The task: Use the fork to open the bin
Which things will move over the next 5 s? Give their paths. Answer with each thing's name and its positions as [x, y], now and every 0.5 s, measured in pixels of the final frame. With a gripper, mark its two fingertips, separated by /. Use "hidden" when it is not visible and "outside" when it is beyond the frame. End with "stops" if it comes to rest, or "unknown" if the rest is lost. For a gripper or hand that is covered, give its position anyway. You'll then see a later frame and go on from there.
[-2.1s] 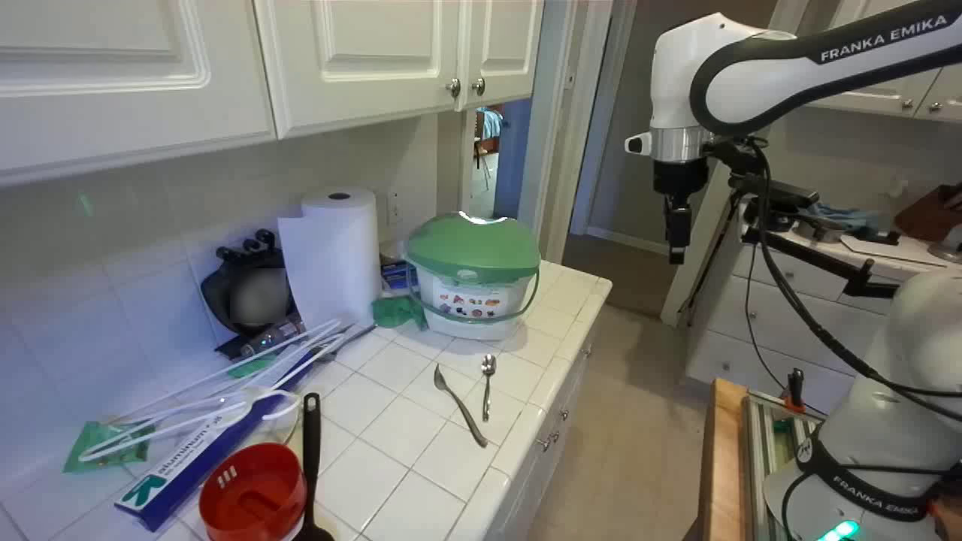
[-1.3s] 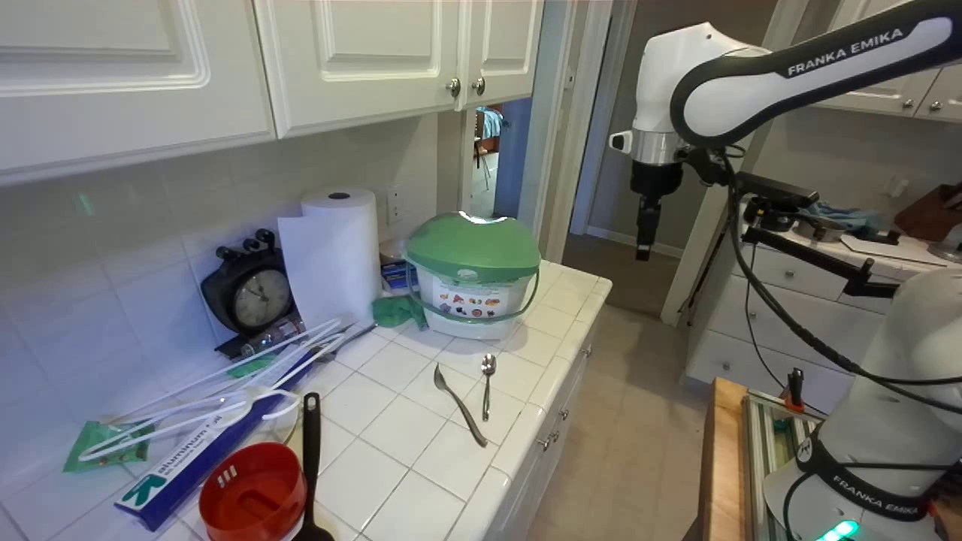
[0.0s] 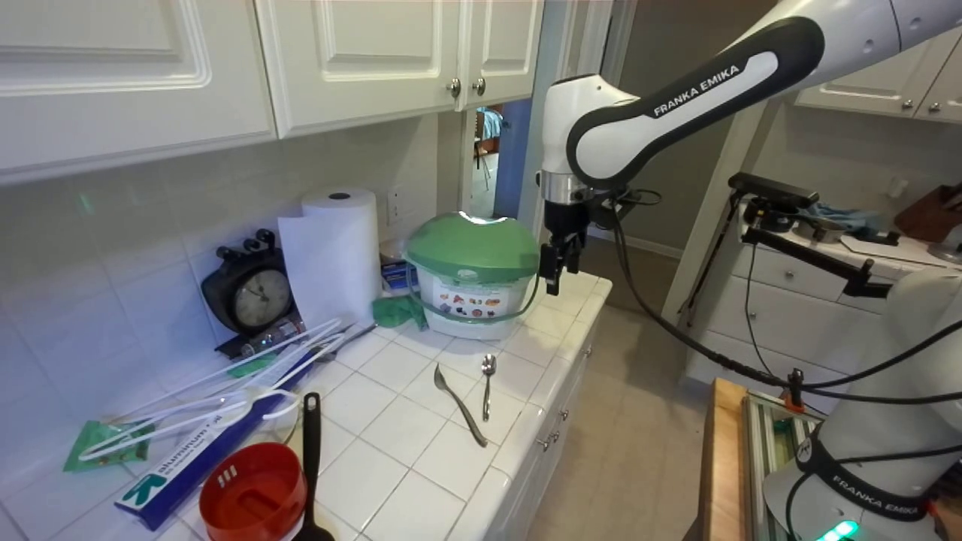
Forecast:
gripper: [572, 273]/[553, 293] [562, 268]/[539, 287] [553, 284]/[525, 303] [540, 301]/[512, 319] [538, 299]/[510, 318] [533, 306]/[506, 326] [521, 325]/[493, 347] [500, 339]/[473, 362] [489, 353]/[462, 378] [479, 364]/[452, 390] [471, 368]/[443, 393]

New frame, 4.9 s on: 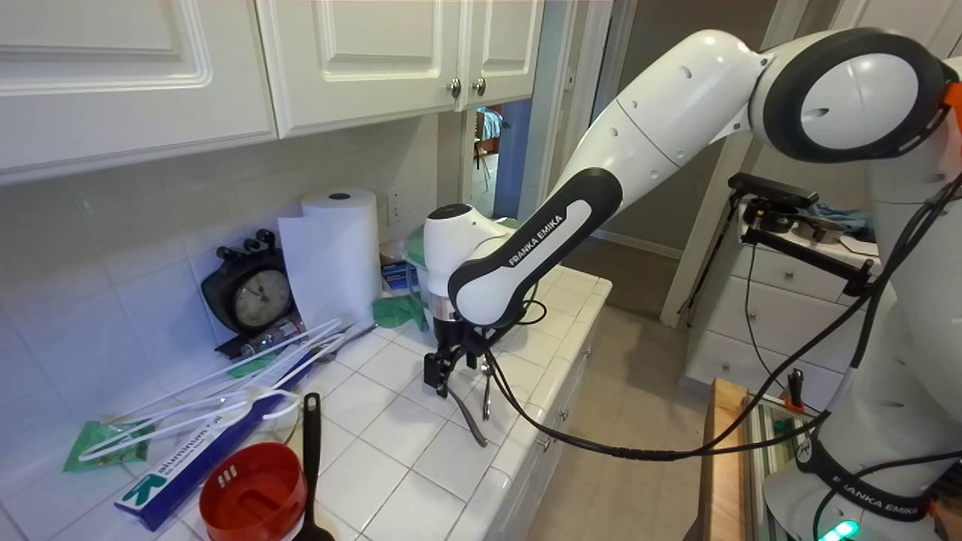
metal fork: [460, 404] [460, 404] [460, 404] [460, 404] [461, 407] [465, 404] [464, 404] [460, 401] [470, 387] [490, 367] [495, 349]
gripper: [471, 368]/[444, 393] [471, 367]/[443, 393] [470, 368]/[442, 394] [467, 374]/[441, 400] [461, 390]/[449, 402] [452, 394]/[451, 396] [451, 391]/[449, 393] [445, 389]/[443, 391] [455, 374]/[453, 375] [475, 353]/[474, 355] [479, 335]/[477, 337]

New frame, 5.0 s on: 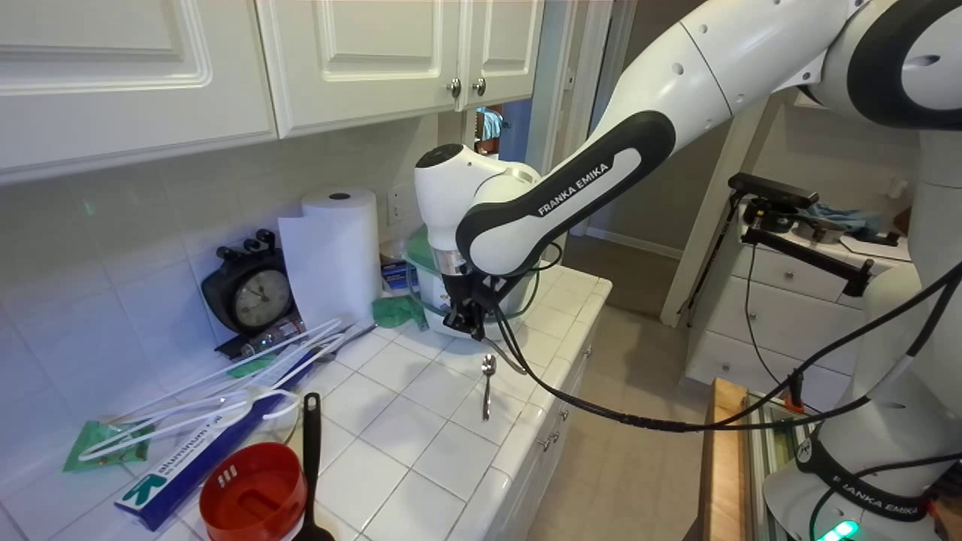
metal fork: [495, 349] [490, 349] [490, 340] [492, 334] [493, 332] [496, 332] [501, 332] [503, 324] stops
gripper: [479, 335]/[477, 337] [476, 336]/[474, 337] [478, 323]/[477, 325] [483, 315]/[481, 316] [486, 312]/[484, 314] [491, 311]/[489, 313] [494, 312]/[492, 313] [497, 305]/[495, 307] [501, 302]/[499, 304] [502, 308]/[500, 309] [498, 311]/[496, 313]

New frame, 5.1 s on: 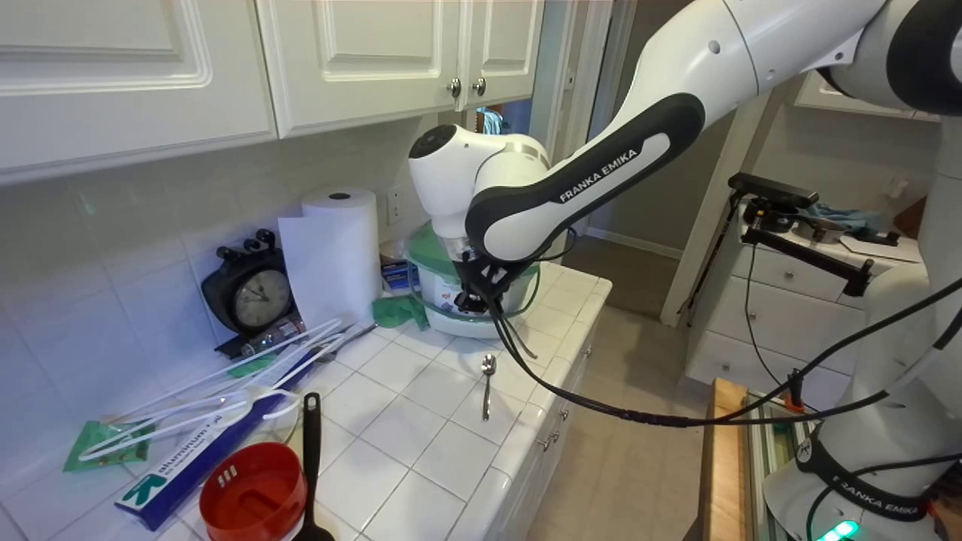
metal fork: [507, 328] [504, 326] [501, 327] [501, 326] [501, 323] [502, 323] [504, 326] [505, 326] [504, 323] [501, 319] [502, 307]
gripper: [497, 311]/[495, 312] [494, 309]/[493, 311] [490, 310]/[488, 312] [491, 308]/[489, 310] [492, 307]/[490, 309] [493, 307]/[491, 309] [493, 310]/[491, 311] [494, 310]/[493, 312] [493, 308]/[491, 310] [490, 305]/[488, 307] [489, 293]/[487, 295]

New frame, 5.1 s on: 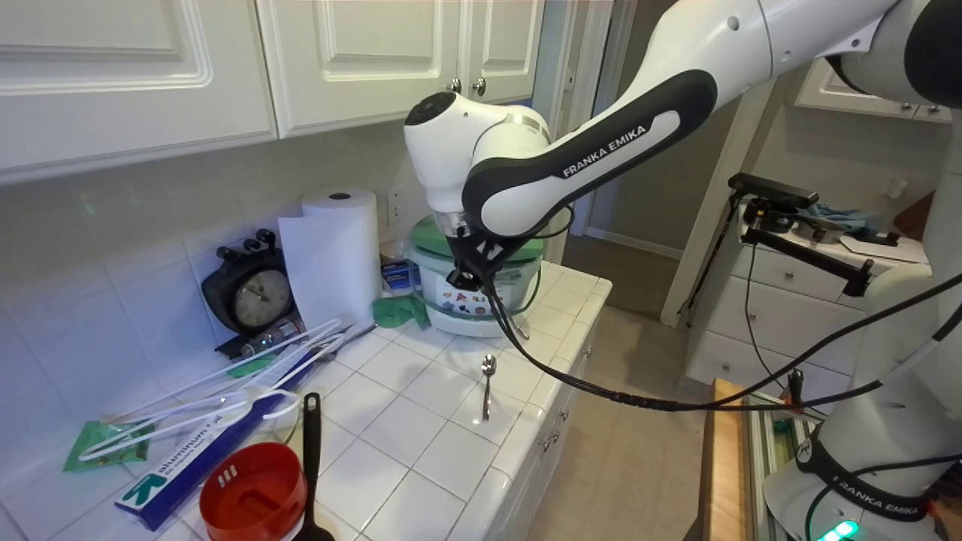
metal fork: [502, 305] [505, 281] [507, 258] [509, 236] [510, 221] [513, 205] [516, 192] [517, 185] [520, 180] [524, 172] [531, 166]
white bin with green lid: [476, 270] [479, 267] [482, 260] [484, 252] [487, 246] [489, 240] [491, 236] [495, 234] [499, 231] [506, 230] [514, 229]
gripper: [489, 291]/[487, 292] [494, 267]/[492, 268] [499, 246]/[498, 247] [501, 223]/[500, 224] [503, 207]/[501, 208] [509, 191]/[507, 192] [511, 177]/[508, 178] [513, 170]/[510, 171] [516, 164]/[514, 165] [523, 158]/[521, 159] [531, 155]/[529, 156]

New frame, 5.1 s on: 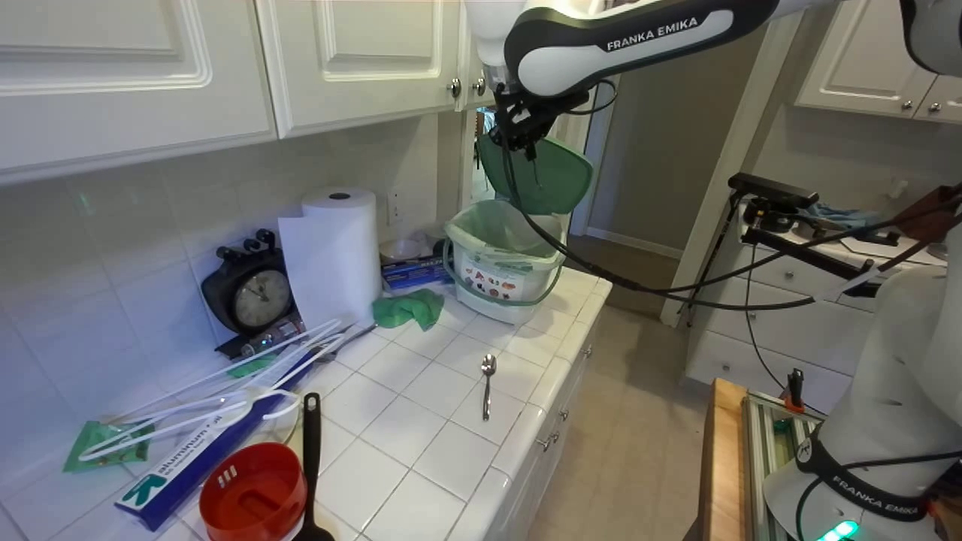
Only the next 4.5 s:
metal fork: [532, 165] [542, 155] [543, 152] [520, 199] [495, 254] [485, 290] [477, 323] [469, 355] [472, 366] [472, 373]
gripper: [532, 154]/[530, 155] [542, 145]/[540, 147] [546, 140]/[544, 141] [522, 178]/[519, 179] [492, 233]/[489, 234] [462, 277]/[460, 278] [456, 330]/[454, 330] [461, 352]/[460, 353] [468, 362]/[466, 362] [466, 363]/[464, 363]

